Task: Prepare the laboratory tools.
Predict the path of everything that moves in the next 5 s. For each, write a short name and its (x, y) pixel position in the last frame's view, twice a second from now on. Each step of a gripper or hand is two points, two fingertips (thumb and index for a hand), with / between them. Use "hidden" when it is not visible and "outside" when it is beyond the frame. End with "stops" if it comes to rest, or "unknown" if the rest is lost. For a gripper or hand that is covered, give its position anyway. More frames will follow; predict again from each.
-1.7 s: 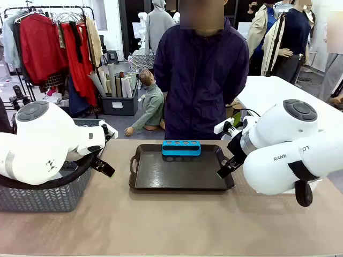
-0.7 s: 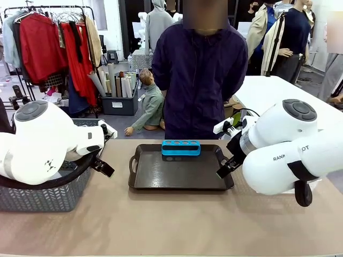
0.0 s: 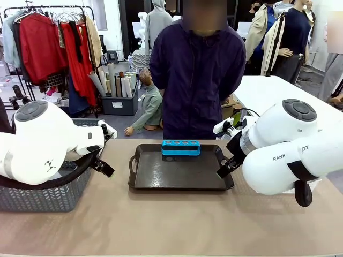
hand on the right: outside outside outside outside (221, 140)/(223, 145) (218, 141)/(221, 146) (215, 143)/(218, 148) (214, 143)/(216, 148) (217, 141)/(220, 146) (230, 131)/(233, 136) (246, 126)/(250, 131)
robot's left gripper: (111, 176)/(94, 165) (115, 178)/(99, 166) (121, 170)/(109, 157) (113, 148)/(105, 136) (111, 146)/(103, 134) (110, 146)/(103, 134) (104, 123)/(99, 109) (102, 109)/(96, 95) (102, 109)/(97, 95) (101, 110)/(96, 96) (101, 111)/(96, 97)
robot's right gripper: (230, 159)/(214, 171) (222, 166)/(206, 178) (220, 166)/(206, 179) (227, 144)/(217, 154) (232, 134)/(222, 142) (230, 133)/(221, 143) (228, 100)/(222, 111) (244, 79)/(238, 88) (249, 78)/(244, 87) (250, 81)/(244, 90) (251, 82)/(245, 91)

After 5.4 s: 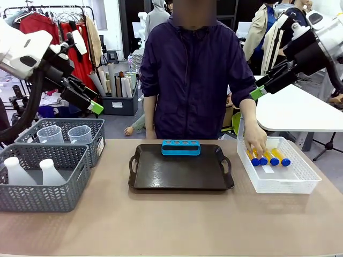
yellow test tube with blue cap: (252, 157) (255, 154) (232, 114) (210, 73) (191, 33) (185, 7) (187, 2) (189, 22) (191, 70) (194, 119) (195, 138)
hand on the right: (250, 153)/(259, 158) (250, 156)/(261, 160) (229, 112)/(236, 111) (209, 69)/(211, 62) (191, 26)/(189, 17) (189, 2)/(185, 0) outside outside (192, 62)/(190, 53) (195, 114)/(192, 109) (199, 129)/(194, 125)
robot's left gripper: (101, 111)/(96, 97) (101, 111)/(96, 97) (101, 111)/(96, 97) (101, 111)/(96, 97) (84, 119)/(80, 106) (54, 126)/(44, 113) (50, 136)/(37, 125) (51, 137)/(37, 126) (54, 133)/(36, 128) (55, 129)/(36, 127) (56, 136)/(37, 134)

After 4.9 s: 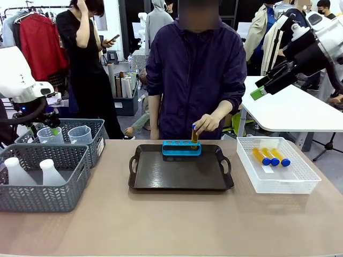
yellow test tube with blue cap: (262, 157) (262, 157) (262, 157) (262, 157) (262, 157) (260, 154) (248, 127) (206, 60) (192, 16) hidden hidden
clear plastic measuring cup: (51, 139) (51, 139) (51, 139) (53, 139) (53, 138) (54, 128) (56, 98) (65, 74) (68, 66) (89, 71) (115, 80)
hand on the right: (197, 130)/(193, 125) (206, 124)/(198, 122) (225, 139)/(228, 144) (225, 140)/(228, 144) (248, 142)/(256, 144) (258, 155)/(270, 156) (244, 127)/(256, 125) (203, 54)/(211, 49) (195, 9)/(193, 8) outside outside
robot's left gripper: (56, 135)/(37, 133) (55, 142)/(36, 140) (58, 149)/(40, 147) (54, 150)/(44, 149) (49, 148)/(46, 148) (48, 139)/(44, 139) (47, 107)/(44, 106) (53, 81)/(51, 80) (55, 70)/(53, 69) (59, 71)/(56, 70) (100, 83)/(99, 82)

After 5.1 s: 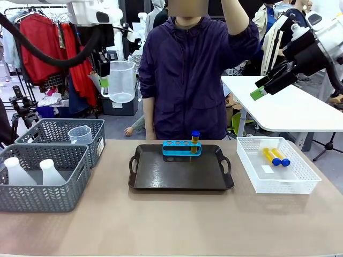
yellow test tube with blue cap: hidden (188, 11) (182, 75) (183, 116) (184, 131) (186, 140) stops
yellow test tube with blue cap: (272, 157) (272, 157) (272, 157) (272, 157) (272, 157) (272, 157) (272, 157) (272, 157) (271, 157) (271, 157) (269, 148)
clear plastic measuring cup: (121, 82) (138, 93) (164, 116) (164, 113) (164, 113) (165, 113) (180, 123) (199, 135) (207, 149) (208, 158) (207, 162)
hand on the left: (154, 143)/(151, 149) (154, 143)/(151, 149) (154, 143)/(151, 148) (155, 142)/(152, 147) (156, 141)/(153, 146) (157, 140)/(154, 145) (158, 140)/(155, 145) (160, 139)/(157, 145) stops
hand on the right: outside (193, 2)/(189, 0) (182, 69)/(182, 59) (184, 110)/(182, 105) (192, 117)/(186, 113) (200, 115)/(191, 113) (212, 124)/(207, 124) (224, 135)/(226, 137) (255, 146)/(264, 151) (269, 159)/(280, 163) (266, 150)/(278, 151)
robot's left gripper: (105, 86)/(104, 84) (123, 97)/(122, 95) (147, 117)/(147, 115) (150, 116)/(150, 115) (150, 116)/(150, 114) (150, 116)/(150, 114) (170, 121)/(169, 119) (187, 137)/(187, 135) (194, 152)/(194, 150) (195, 160)/(195, 158) (194, 164)/(194, 162)

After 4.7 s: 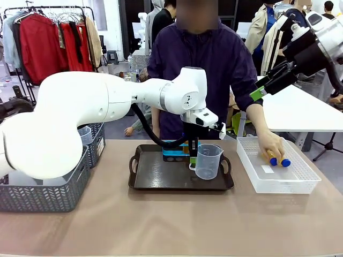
yellow test tube with blue cap: (270, 157) (269, 143) (252, 114) (223, 82) (203, 53) (190, 27) (183, 9) hidden hidden (176, 29) (174, 68)
hand on the left: (160, 137)/(158, 142) (161, 137)/(158, 143) (161, 139)/(158, 144) (160, 140)/(157, 146) (159, 141)/(155, 147) (156, 142)/(153, 147) (153, 143)/(150, 148) stops
hand on the right: (267, 159)/(279, 163) (265, 143)/(277, 143) (248, 110)/(259, 109) (220, 76)/(227, 71) (203, 46)/(204, 39) (194, 19)/(190, 11) (188, 2)/(184, 0) outside outside (176, 19)/(170, 9) (174, 59)/(169, 52)
robot's left gripper: (195, 163)/(195, 161) (194, 166)/(194, 160) (194, 160)/(195, 149) (187, 138)/(187, 125) (163, 108)/(163, 94) (139, 89)/(133, 75) (115, 88)/(102, 73) (116, 88)/(104, 74) (93, 97)/(79, 84) (43, 110)/(21, 99) (24, 143)/outside

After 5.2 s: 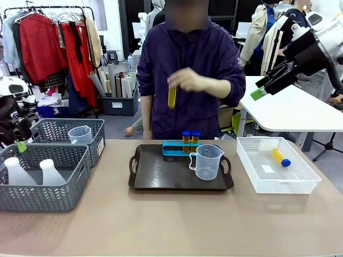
yellow test tube with blue cap: (172, 94) (177, 132) (178, 142) stops
yellow test tube with blue cap: (281, 157) (281, 157) (281, 157) (281, 157) (281, 157) (281, 157) (281, 158) (276, 158) (266, 138) (221, 73) (200, 30)
white conical flask: (20, 178) (20, 178) (20, 178) (20, 178) (20, 178) (20, 178) (21, 178) (20, 178) (15, 154) (23, 114) (26, 91)
hand on the left: (152, 142)/(148, 147) (153, 140)/(150, 146) (157, 138)/(154, 143) (159, 139)/(156, 145) (161, 141)/(158, 146) (161, 140)/(158, 145) (160, 139)/(157, 144) (161, 139)/(158, 145) (161, 140)/(158, 145) (161, 140)/(157, 145) (159, 141)/(155, 146)
hand on the right: (173, 86)/(168, 81) (178, 125)/(174, 124) (184, 123)/(176, 119) (205, 131)/(203, 131) (227, 140)/(230, 144) (262, 130)/(267, 133) (273, 154)/(287, 157) (272, 159)/(285, 163) (261, 141)/(273, 139) (219, 71)/(223, 64) (202, 27)/(201, 16)
robot's left gripper: (22, 150)/outside (23, 150)/outside (21, 152)/outside (22, 158)/outside (29, 162)/(6, 156) (29, 165)/(5, 160) (24, 166)/(10, 164) (21, 166)/(11, 165) (18, 142)/(6, 139) (23, 98)/(11, 94) (29, 74)/(17, 69)

